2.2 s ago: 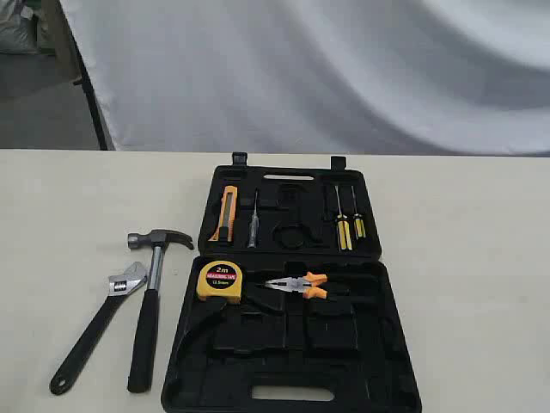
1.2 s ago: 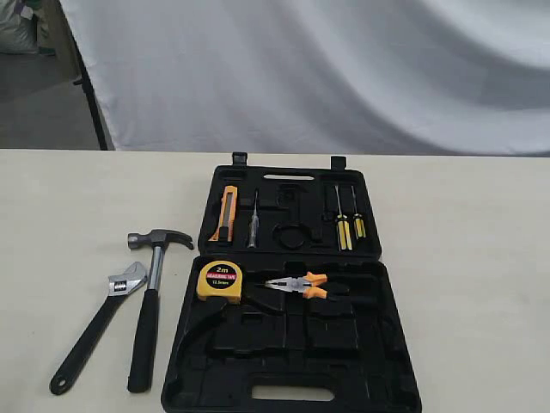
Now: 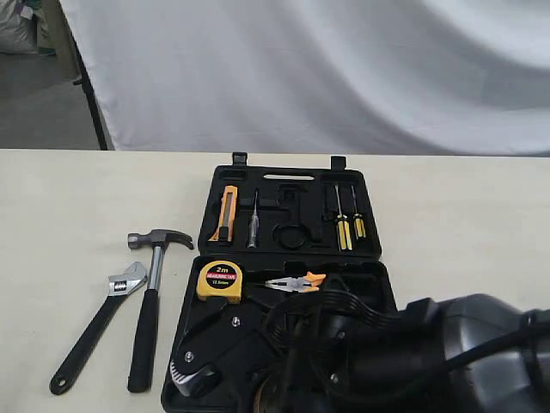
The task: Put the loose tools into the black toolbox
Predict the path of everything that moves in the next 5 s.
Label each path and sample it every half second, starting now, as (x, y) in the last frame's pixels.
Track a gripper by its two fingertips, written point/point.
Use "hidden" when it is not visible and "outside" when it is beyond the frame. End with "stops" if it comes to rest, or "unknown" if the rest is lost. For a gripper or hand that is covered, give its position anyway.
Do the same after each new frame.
wrapped electrical tape roll: hidden hidden hidden hidden hidden hidden hidden hidden (286, 224) (239, 213) (217, 219)
robot's right gripper: outside outside outside (215, 311)/(266, 281) (298, 209)/(336, 203) (269, 235)/(304, 227) (275, 233)/(308, 227) (274, 235)/(308, 229) (269, 230)/(310, 221) (259, 192)/(302, 184) (217, 200)/(259, 188)

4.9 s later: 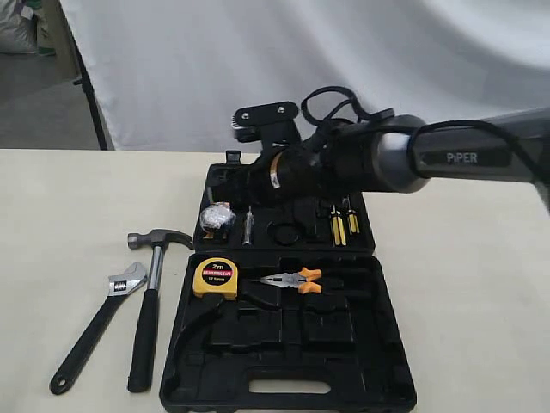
black toolbox: (286, 291) (286, 291) (286, 291) (288, 291) (301, 292) (308, 292) stops
wrapped electrical tape roll: (217, 218) (215, 224) (216, 228) (217, 231) (230, 229) (258, 199) (296, 188) (307, 212) (300, 226) (296, 231) (304, 232)
robot's right gripper: (230, 196)/(272, 186) (210, 210)/(249, 199) (191, 211)/(235, 197) (191, 230)/(247, 210) (206, 226)/(238, 214) (223, 178)/(257, 168) (265, 190)/(289, 203) (280, 201)/(296, 222) (291, 185)/(316, 210) (277, 215)/(305, 223) (269, 239)/(302, 221)

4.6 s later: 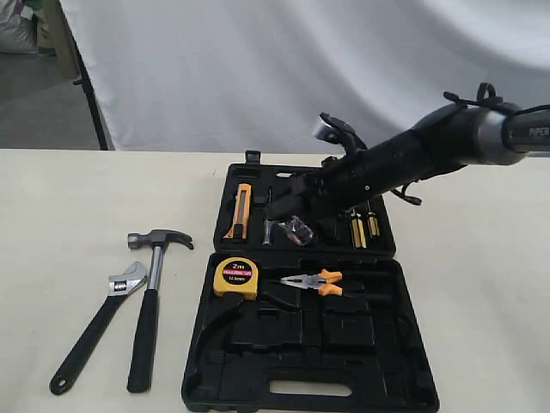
wrapped electrical tape roll: (297, 230) (306, 233) (303, 227) (262, 249) (212, 273) (168, 289) (171, 291) (171, 292) (211, 262) (294, 202) (314, 233)
robot's right gripper: (267, 216)/(296, 218) (284, 227)/(319, 205) (270, 219)/(305, 196) (254, 204)/(305, 178) (230, 174)/(289, 172) (197, 221)/(255, 201) (137, 299)/(183, 239) (141, 319)/(177, 266) (144, 289)/(169, 257) (279, 214)/(311, 199) (289, 231)/(321, 221)

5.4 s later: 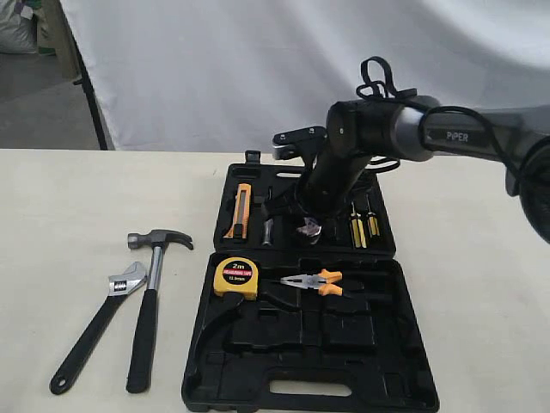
black toolbox: (308, 292) (312, 289) (312, 289) (312, 289) (312, 289) (311, 287) (311, 286) (305, 288) (305, 288) (307, 281) (308, 278)
wrapped electrical tape roll: (307, 229) (318, 229) (319, 228) (320, 228) (319, 230) (316, 229) (315, 228) (308, 223) (308, 226) (307, 223) (305, 220)
robot's right gripper: (286, 230)/(317, 220) (298, 227)/(332, 221) (296, 223)/(329, 213) (299, 224)/(333, 215) (300, 232)/(334, 223) (296, 231)/(330, 221) (295, 234)/(335, 222) (286, 205)/(348, 190) (311, 216)/(313, 216) (307, 202)/(309, 202) (324, 229)/(325, 229)

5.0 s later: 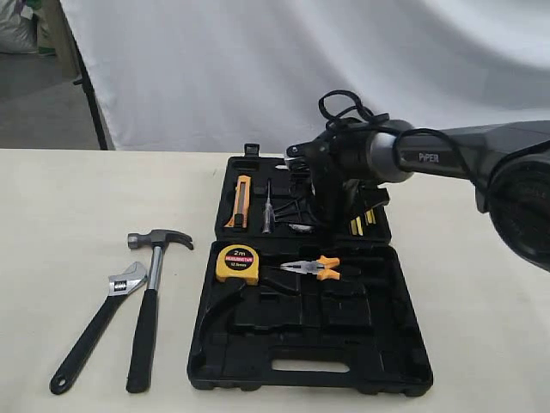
claw hammer: (150, 308) (150, 308) (150, 308) (150, 308) (150, 308) (150, 308) (143, 299) (125, 277) (162, 260) (200, 299) (224, 285)
adjustable wrench: (98, 328) (98, 328) (98, 328) (98, 328) (98, 328) (98, 328) (95, 329) (85, 331) (93, 344) (98, 352) (99, 353)
robot's right gripper: (324, 229)/(325, 229) (316, 185)/(317, 185) (309, 215)/(310, 215) (299, 172)/(300, 171) (186, 238)/(187, 238) (131, 283)/(178, 262) (132, 312)/(155, 297) (112, 276)/(130, 267) (145, 267)/(162, 256) (190, 307)/(204, 293) (214, 282)/(229, 270)

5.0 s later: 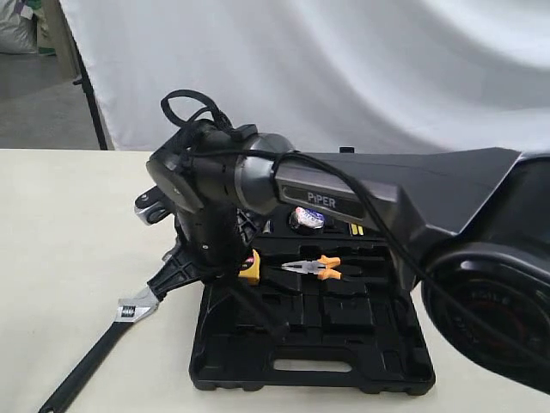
claw hammer: (224, 285) (228, 292) (234, 299) (240, 289) (238, 296) (237, 300) (236, 284) (235, 259) (270, 263) (316, 309) (314, 319)
robot's right gripper: (214, 282)/(229, 270) (214, 293)/(229, 280) (222, 303)/(237, 290) (229, 288)/(243, 274) (221, 300)/(251, 269) (184, 276)/(220, 241) (203, 267)/(213, 256) (187, 223)/(198, 213) (221, 281)/(227, 270) (251, 319)/(253, 307) (250, 339)/(250, 326)

